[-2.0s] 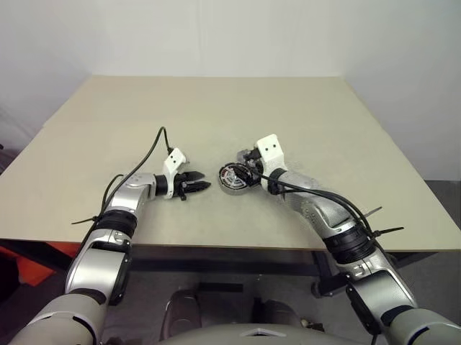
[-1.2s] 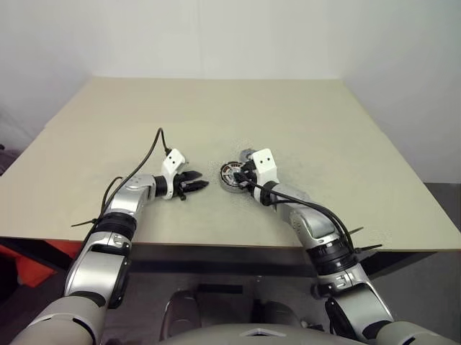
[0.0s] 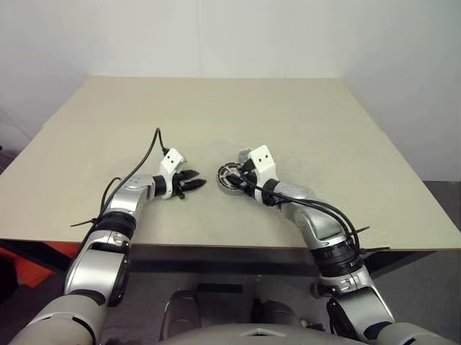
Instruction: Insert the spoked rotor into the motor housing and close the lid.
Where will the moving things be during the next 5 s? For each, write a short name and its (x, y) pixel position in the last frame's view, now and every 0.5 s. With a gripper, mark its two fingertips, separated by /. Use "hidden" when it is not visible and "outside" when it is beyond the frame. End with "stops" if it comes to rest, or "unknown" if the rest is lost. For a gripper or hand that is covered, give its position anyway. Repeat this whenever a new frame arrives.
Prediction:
gray round motor housing: (233, 179) (235, 179) (231, 178) (230, 178) (228, 178) (230, 170) (210, 171) (203, 176) (206, 178) (211, 178) (211, 178)
silver spoked rotor: (233, 175) (235, 175) (231, 175) (229, 174) (227, 174) (229, 168) (212, 168) (204, 173) (206, 174) (211, 174) (211, 175)
gray housing lid: (252, 160) (253, 161) (250, 160) (248, 160) (247, 160) (256, 162) (242, 172) (237, 177) (240, 177) (244, 177) (245, 177)
left gripper: (207, 181)/(200, 173) (210, 179)/(203, 171) (213, 178)/(207, 170) (212, 180)/(205, 172) (211, 182)/(203, 174) (208, 181)/(201, 173) (192, 176)/(185, 169) (186, 175)/(179, 167) (189, 176)/(181, 169) (193, 178)/(186, 171) (194, 179)/(187, 171)
right gripper: (225, 177)/(236, 169) (249, 177)/(251, 165) (247, 187)/(248, 173) (242, 186)/(243, 172) (238, 185)/(239, 171) (234, 181)/(236, 167) (213, 183)/(216, 167) (209, 187)/(212, 170) (224, 184)/(231, 178) (251, 178)/(263, 190) (260, 175)/(272, 193)

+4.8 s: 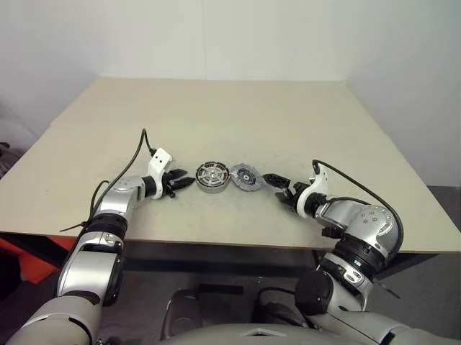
gray housing lid: (246, 177) (243, 178) (243, 176) (238, 165) (221, 171) (210, 179) (210, 178) (210, 177) (212, 174) stops
right gripper: (262, 176)/(274, 194) (258, 173)/(269, 192) (242, 168)/(253, 187) (230, 146)/(240, 169) (206, 140)/(217, 162) (191, 169)/(209, 165) (193, 183)/(213, 166) (198, 181)/(216, 165) (201, 176)/(217, 162) (201, 172)/(218, 160) (200, 171)/(217, 160)

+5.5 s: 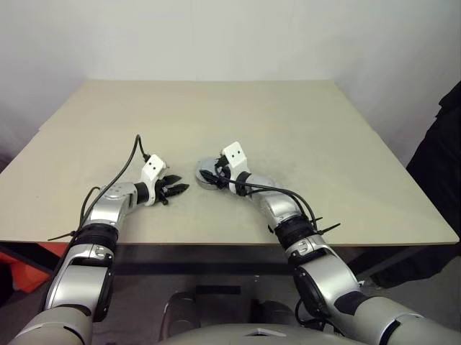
left gripper: (189, 185)/(181, 178) (190, 185)/(182, 177) (191, 185)/(183, 177) (192, 183)/(184, 176) (194, 180)/(185, 174) (196, 169)/(189, 165) (202, 165)/(196, 162) (204, 168)/(198, 165) stops
right gripper: (199, 170)/(215, 160) (199, 171)/(216, 159) (200, 170)/(216, 160) (200, 171)/(216, 160) (200, 172)/(216, 160) (200, 173)/(216, 160) (200, 174)/(216, 161) (202, 175)/(218, 163) (206, 173)/(221, 168) (209, 171)/(223, 175) (213, 168)/(225, 181)

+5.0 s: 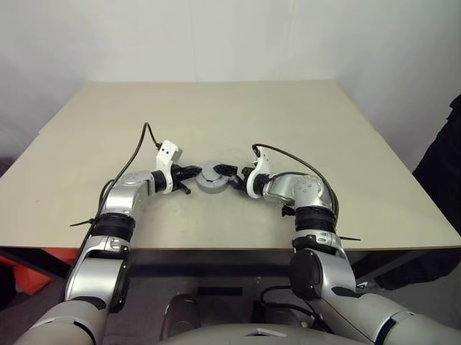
gray round motor housing: (212, 178) (208, 177) (207, 172) (204, 154) (192, 141) (188, 134) (190, 133) stops
gray housing lid: (212, 173) (208, 172) (207, 168) (204, 150) (192, 137) (187, 130) (190, 130) stops
left gripper: (202, 170)/(197, 167) (196, 169)/(191, 166) (193, 165)/(188, 163) (185, 148)/(181, 153) (177, 127)/(177, 145) (191, 119)/(189, 141) (188, 120)/(187, 142) (185, 121)/(184, 143) stops
right gripper: (213, 168)/(225, 181) (206, 167)/(217, 180) (206, 163)/(216, 177) (206, 145)/(215, 161) (193, 131)/(203, 148) (190, 124)/(200, 141) stops

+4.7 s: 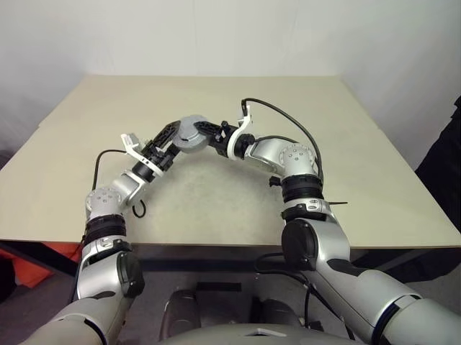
gray round motor housing: (192, 134) (192, 133) (194, 133) (187, 139) (126, 152) (106, 161) stops
gray housing lid: (192, 130) (192, 129) (194, 129) (187, 136) (126, 148) (105, 157) stops
left gripper: (180, 121)/(181, 144) (184, 126)/(184, 144) (186, 124)/(186, 143) (180, 131)/(180, 148) (119, 141)/(123, 158) (120, 149)/(122, 163) (171, 162)/(166, 162) (222, 174)/(209, 160) (239, 175)/(223, 158) (233, 172)/(215, 155) (228, 164)/(210, 148)
right gripper: (193, 124)/(203, 142) (193, 123)/(203, 140) (194, 121)/(205, 140) (200, 111)/(212, 128) (200, 113)/(212, 129) (209, 122)/(223, 135) (233, 140)/(248, 143) (257, 158)/(273, 151) (267, 164)/(285, 153) (268, 150)/(288, 142) (267, 157)/(287, 149)

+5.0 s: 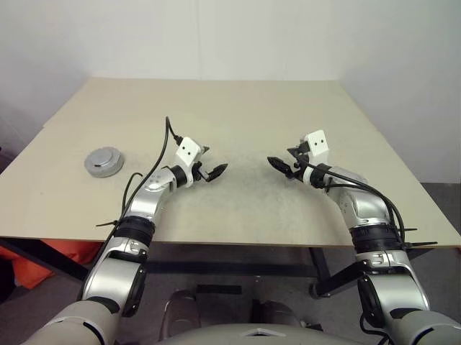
left gripper: (228, 164)/(210, 148) (228, 160)/(208, 146) (225, 159)/(204, 146) (224, 161)/(204, 148) (224, 162)/(204, 149) (225, 160)/(205, 146) (223, 159)/(202, 145) stops

